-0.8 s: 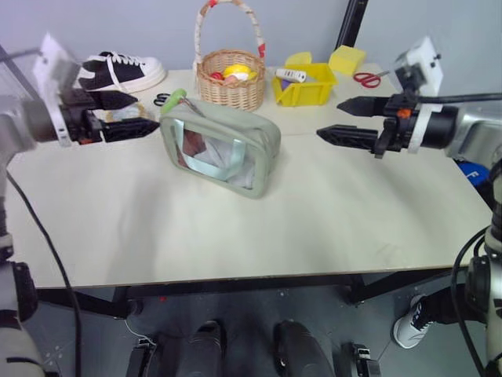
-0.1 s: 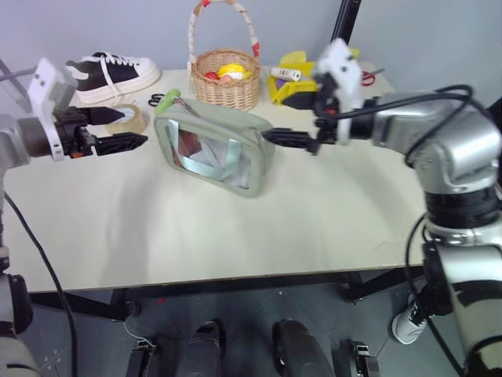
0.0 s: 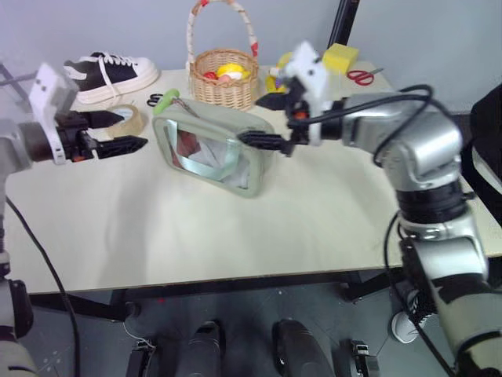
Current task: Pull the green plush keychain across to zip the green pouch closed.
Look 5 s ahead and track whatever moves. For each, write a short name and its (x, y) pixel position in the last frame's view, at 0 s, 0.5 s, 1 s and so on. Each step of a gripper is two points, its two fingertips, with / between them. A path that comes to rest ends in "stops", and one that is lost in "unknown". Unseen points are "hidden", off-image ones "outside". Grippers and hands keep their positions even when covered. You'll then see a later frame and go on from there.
green pouch with clear window: (214, 146) (212, 147) (209, 161) (208, 175) (211, 178) (212, 177) (212, 178) (211, 176) (208, 173) stops
green plush keychain: (166, 102) (165, 103) (150, 128) (140, 155) (140, 160) (140, 160) (142, 154) (145, 119) (173, 127) (197, 139) (199, 134)
left gripper: (125, 118)/(148, 141) (132, 126)/(156, 150) (128, 126)/(154, 148) (125, 122)/(151, 145) (111, 130)/(136, 153) (103, 141)/(128, 161) (120, 136)/(141, 155) (135, 107)/(142, 115) (170, 117)/(173, 121) (184, 126)/(192, 141) (171, 124)/(183, 150)
right gripper: (254, 102)/(235, 137) (233, 124)/(223, 146) (232, 143)/(226, 156) (236, 151)/(234, 174) (237, 148)/(237, 185) (242, 151)/(241, 180) (246, 163)/(242, 171) (245, 160)/(241, 169) (242, 158)/(237, 167) (240, 155)/(236, 164) (240, 153)/(236, 163)

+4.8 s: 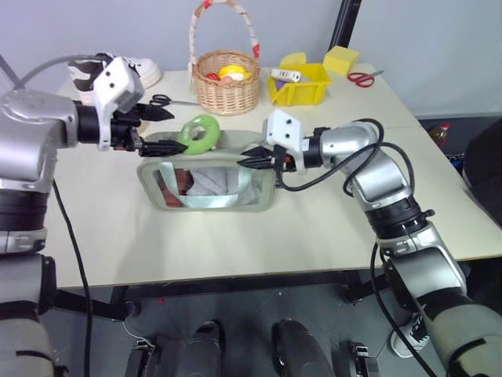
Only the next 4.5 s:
green pouch with clear window: (207, 171) (207, 171) (207, 171) (209, 170) (211, 169) (213, 169) (215, 166) (218, 164) (218, 168) (212, 165)
green plush keychain: (198, 134) (200, 134) (201, 134) (204, 132) (205, 132) (208, 132) (255, 120) (308, 123) (297, 184) (287, 179)
left gripper: (175, 117)/(188, 147) (165, 136)/(174, 154) (156, 154)/(160, 161) (156, 157)/(160, 162) (158, 156)/(162, 161) (160, 155)/(164, 160) (162, 155)/(167, 160) (164, 155)/(169, 161) (165, 155)/(172, 165) (155, 141)/(172, 172)
right gripper: (240, 153)/(236, 163) (239, 153)/(235, 163) (238, 153)/(234, 163) (238, 123)/(233, 150) (232, 102)/(225, 134) (220, 115)/(211, 130) (261, 111)/(257, 117) (312, 116)/(310, 120) (302, 171)/(294, 179) (329, 148)/(313, 172)

